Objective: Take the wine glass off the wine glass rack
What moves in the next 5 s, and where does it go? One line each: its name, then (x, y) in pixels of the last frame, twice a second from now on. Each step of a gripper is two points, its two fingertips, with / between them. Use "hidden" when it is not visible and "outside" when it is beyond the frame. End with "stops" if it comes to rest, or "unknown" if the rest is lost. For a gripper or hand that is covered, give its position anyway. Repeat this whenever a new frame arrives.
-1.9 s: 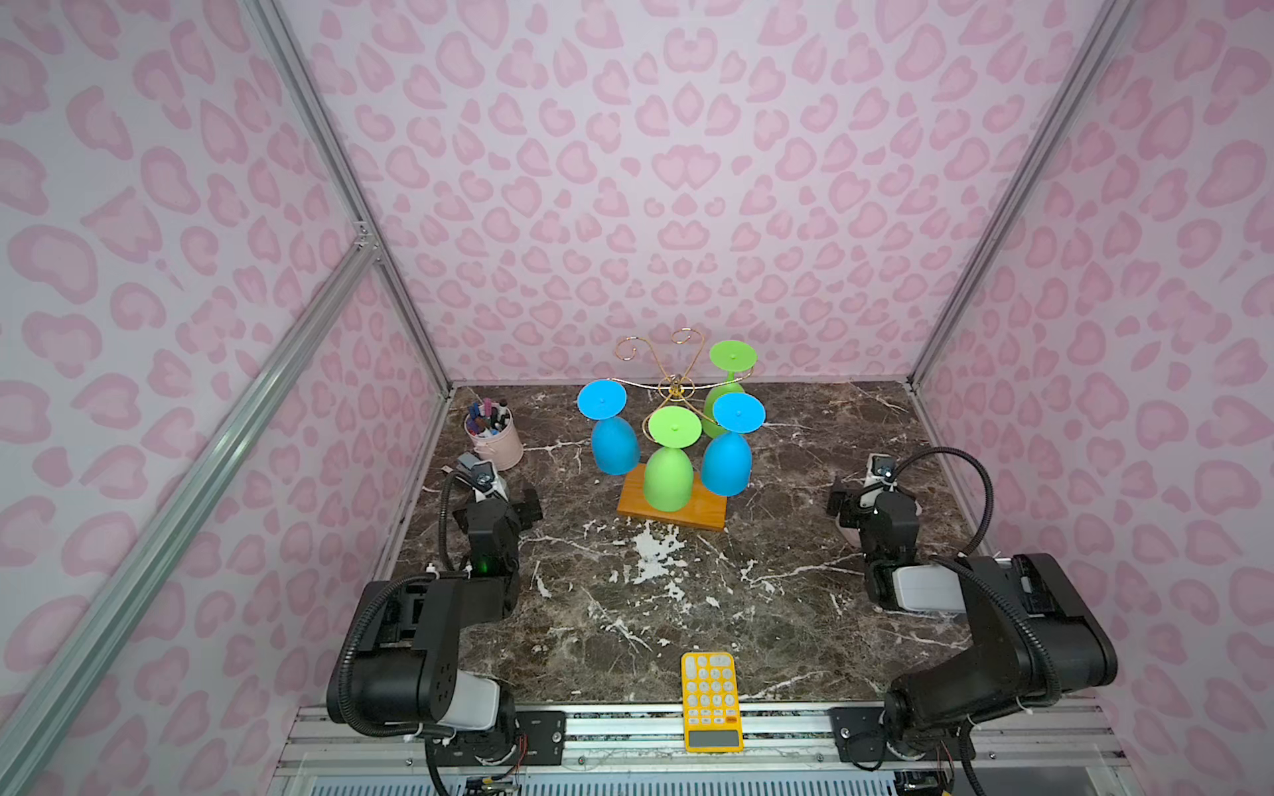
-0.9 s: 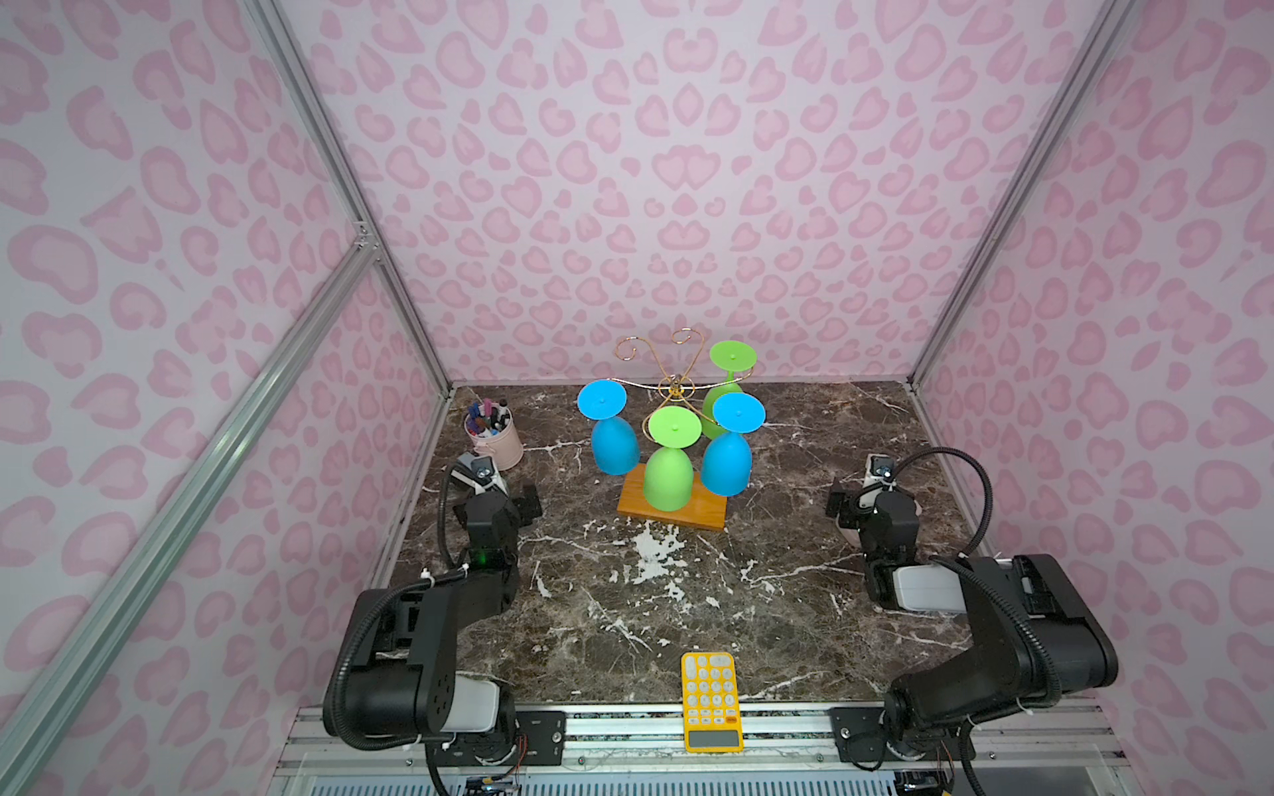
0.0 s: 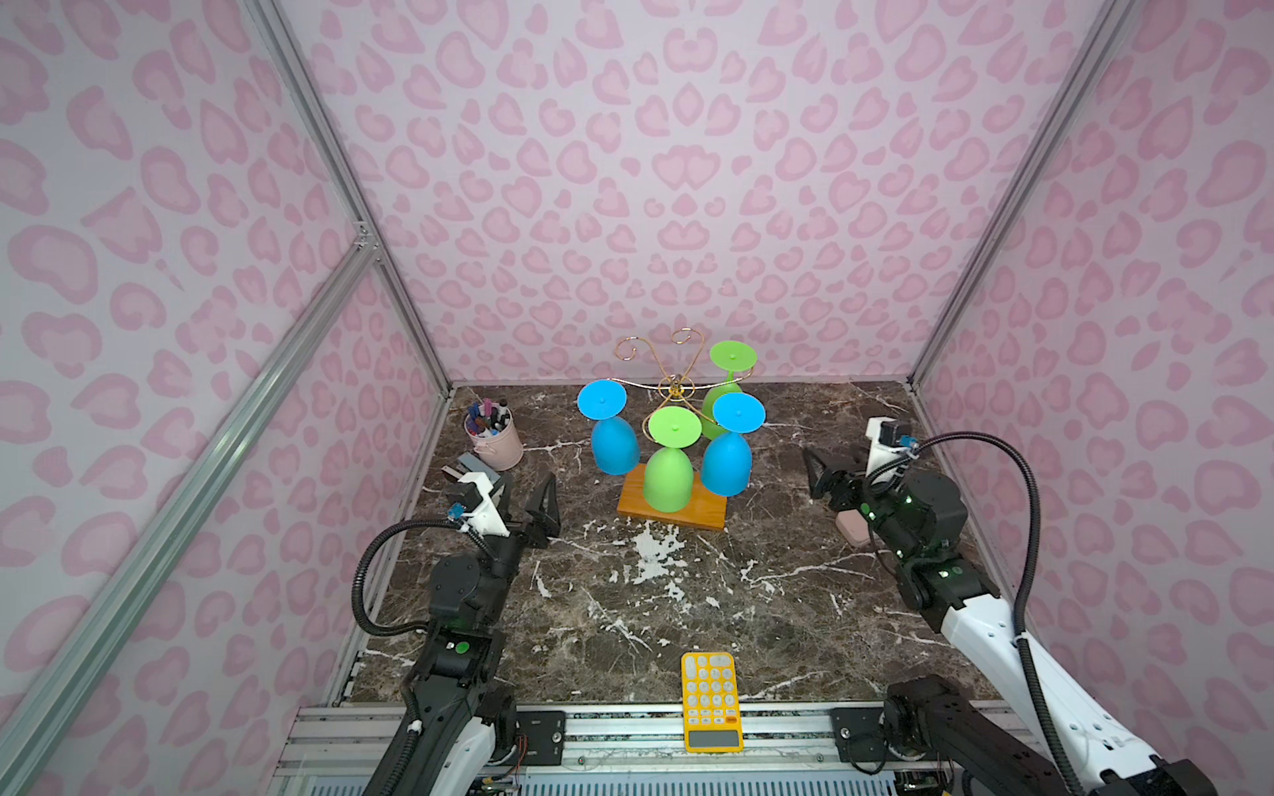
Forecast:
robot's left gripper: (511, 474)/(553, 475) (552, 475)/(590, 485) (544, 471)/(588, 483) (538, 472)/(584, 483) (528, 473)/(581, 482) stops
robot's right gripper: (807, 449)/(849, 446) (753, 474)/(793, 456) (742, 450)/(781, 432) (733, 441)/(772, 422) (725, 440)/(762, 421) (725, 432)/(759, 414) (727, 429)/(753, 414) (734, 424)/(751, 415) (737, 420)/(745, 416) (726, 427)/(747, 415) (722, 425)/(740, 416)

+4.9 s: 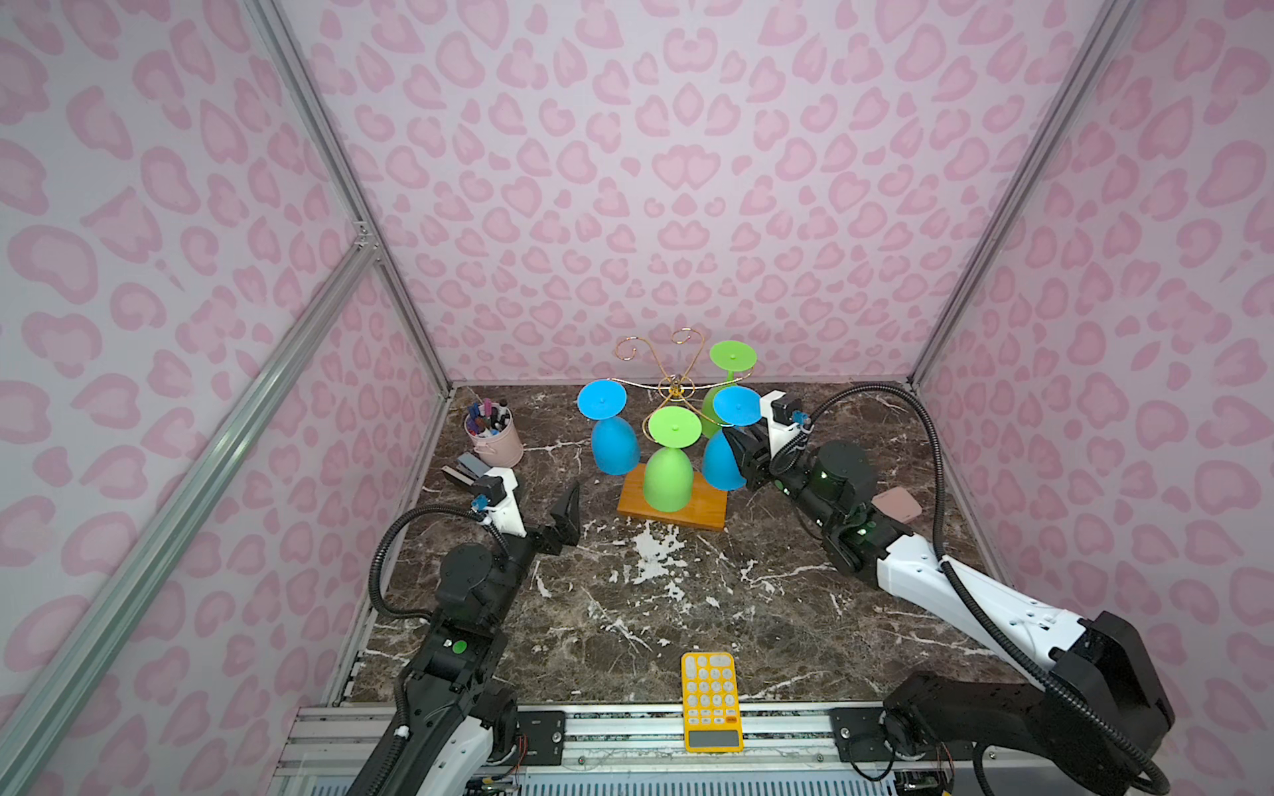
robot's right gripper: (724, 427)/(741, 417) (724, 419)/(736, 412) (726, 418)/(730, 415) (729, 417)/(731, 415) (724, 422)/(726, 421) stops

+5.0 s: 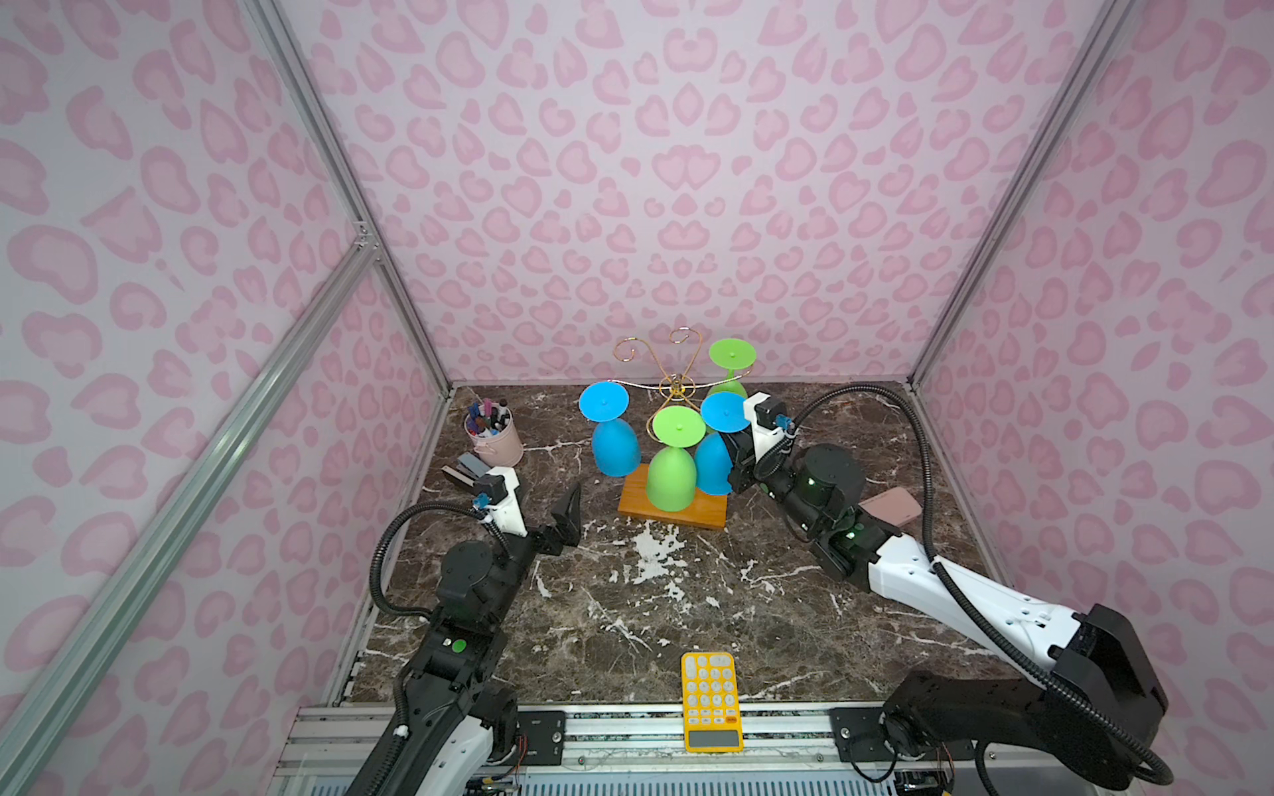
robot's right gripper: (719, 422)/(721, 420) (713, 419)/(716, 418) (715, 416)/(718, 414) (723, 413)/(726, 412) (720, 412)/(722, 411) (718, 417)/(721, 415) (716, 426)/(727, 421) (723, 424)/(728, 422) (726, 424)/(729, 423) (749, 435)/(775, 426) (749, 445)/(779, 434)

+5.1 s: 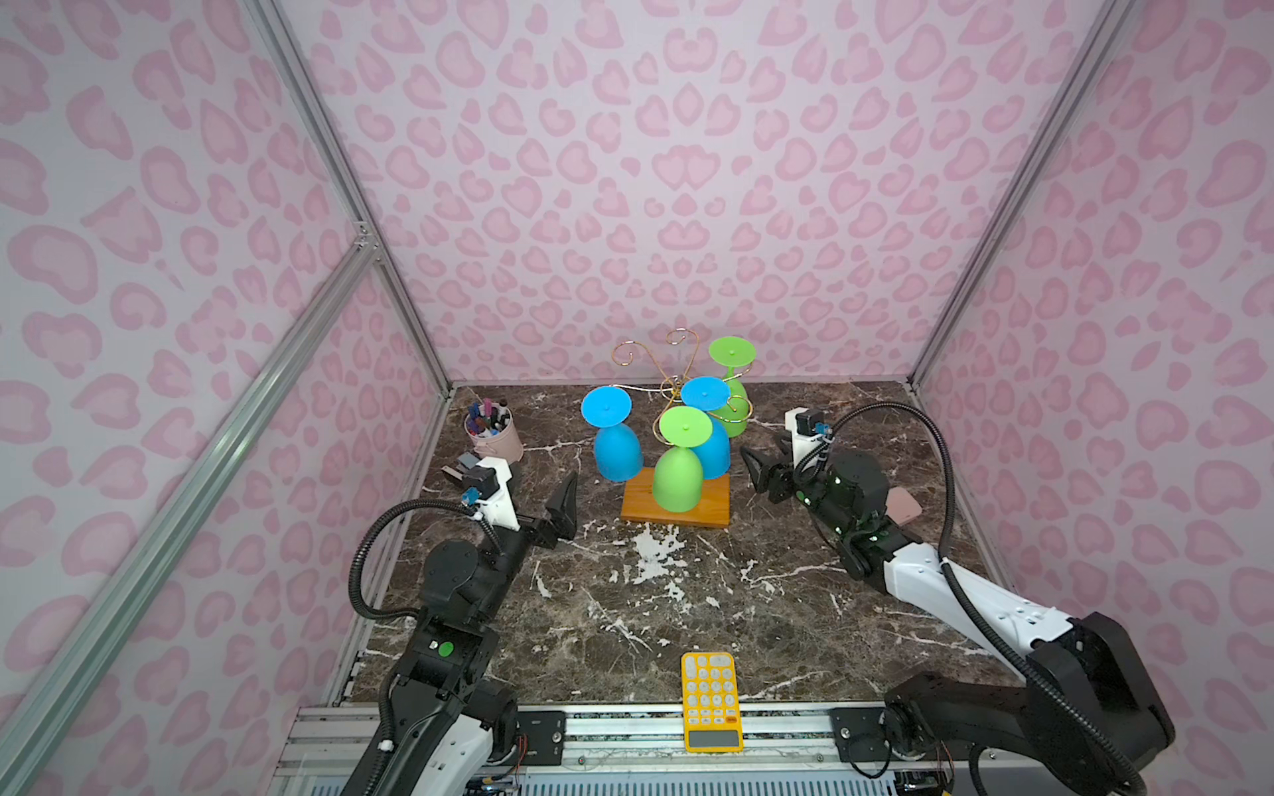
robot's right gripper: (743, 448)/(772, 436) (726, 435)/(752, 418) (707, 428)/(732, 409) (700, 417)/(725, 398) (696, 411)/(716, 395) (698, 404)/(706, 397) (702, 403)/(705, 400) (708, 402)/(710, 400) (712, 402)/(714, 401) stops

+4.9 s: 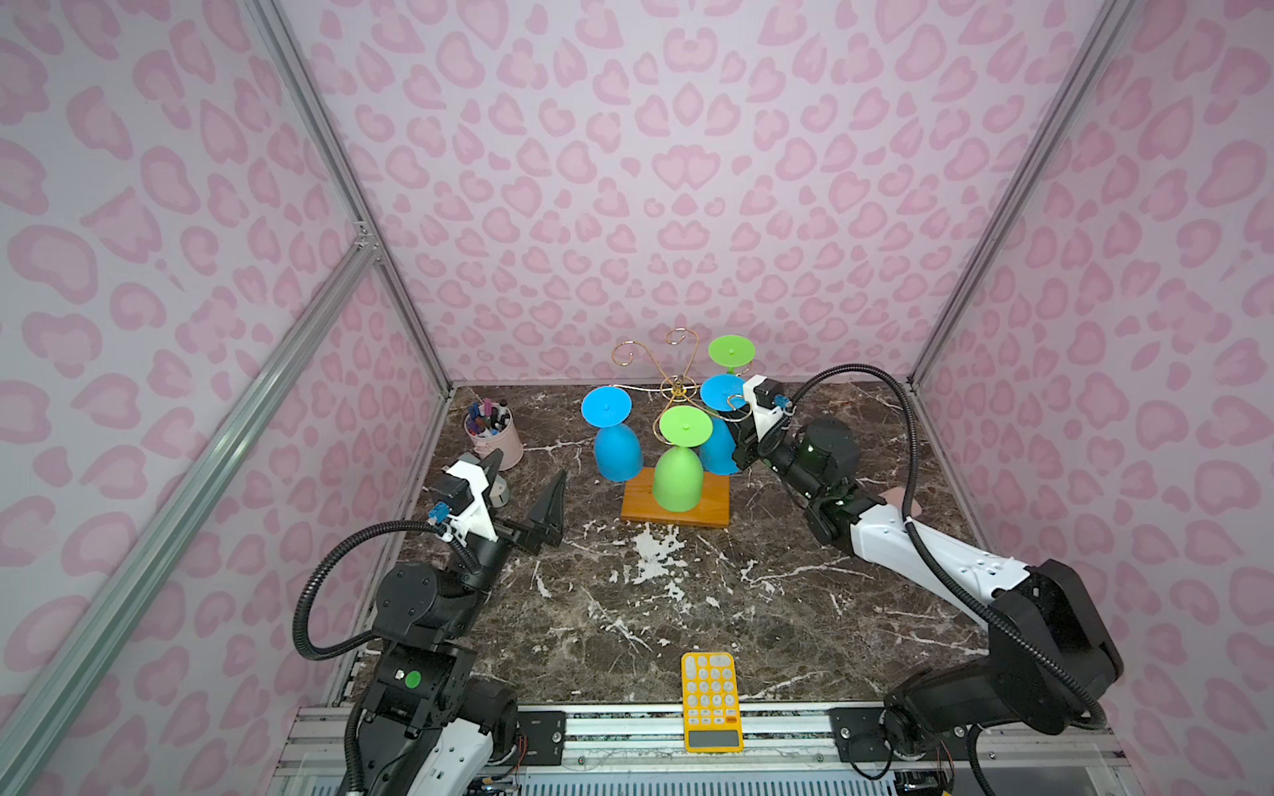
blue wine glass: (721, 426) (729, 424) (744, 426) (766, 433) (786, 444) (781, 456) (759, 471) (737, 486) (729, 485) (724, 479) (721, 471)
robot's left gripper: (502, 451)/(563, 470) (501, 451)/(563, 470) (501, 452)/(563, 471) (501, 451)/(562, 471) (577, 403)/(615, 419) (655, 424)/(662, 421) (694, 447)/(700, 436) (701, 467)/(708, 455) (707, 478)/(712, 468) (709, 483)/(711, 479) (710, 480)/(711, 479)
robot's right gripper: (719, 403)/(721, 401) (728, 402)/(731, 400) (743, 401)/(746, 399) (766, 414)/(769, 412) (781, 420)/(784, 419) (776, 443)/(779, 440) (732, 475)/(734, 472) (722, 479)/(724, 475) (710, 474)/(711, 471) stops

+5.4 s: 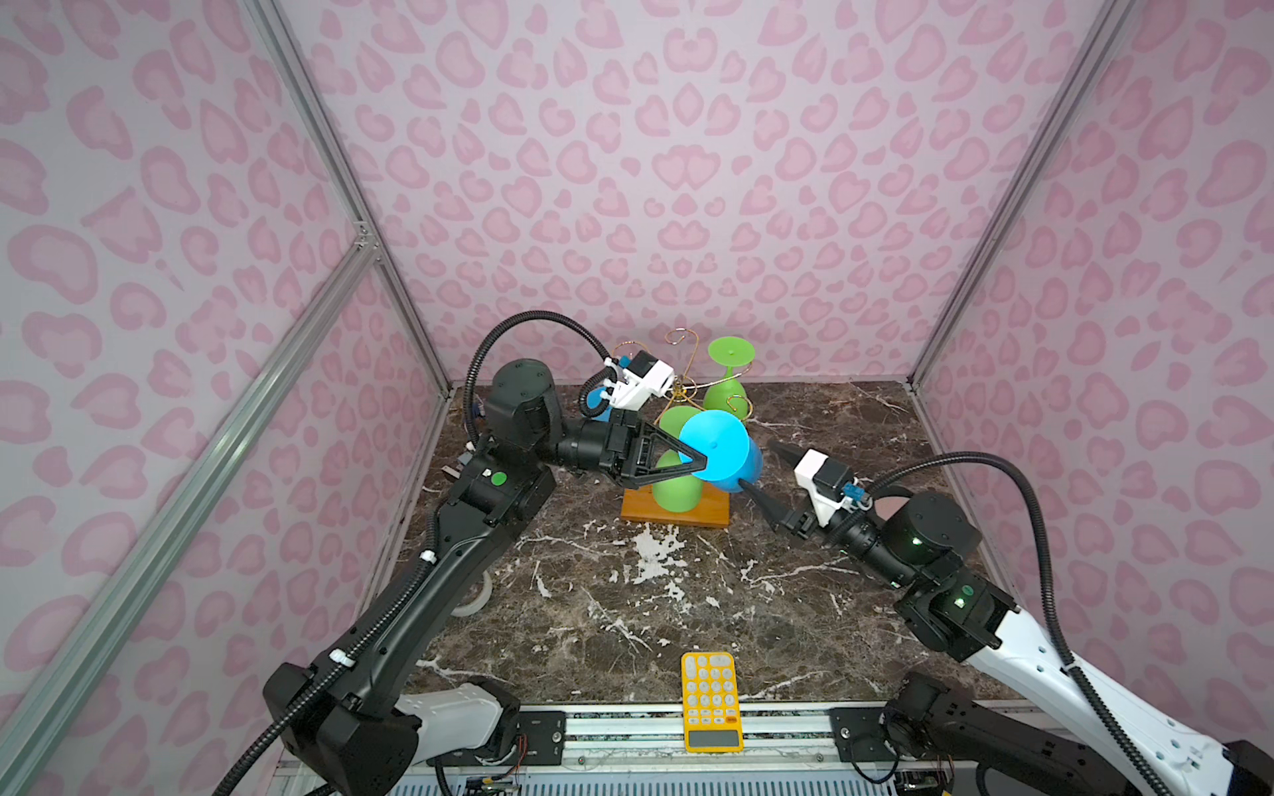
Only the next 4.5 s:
blue wine glass: (725, 452) (726, 442) (727, 433) (728, 423) (728, 420) (729, 418) (727, 416) (730, 413) (739, 415) (747, 422)
robot's left gripper: (703, 465)/(703, 464) (675, 467)/(673, 469) (675, 479)/(673, 480) (681, 466)/(679, 468) (683, 463)/(681, 465) (684, 459)/(682, 461) (684, 455)/(683, 457) (685, 448)/(683, 449) (686, 437)/(684, 439) (688, 433)/(687, 434)
robot's right gripper: (741, 478)/(767, 444) (800, 452)/(813, 426) (793, 459)/(793, 431) (784, 448)/(783, 422) (777, 442)/(774, 415) (784, 435)/(779, 412) (776, 424)/(774, 416) (771, 433)/(768, 422) (759, 450)/(757, 438) (749, 463)/(747, 449)

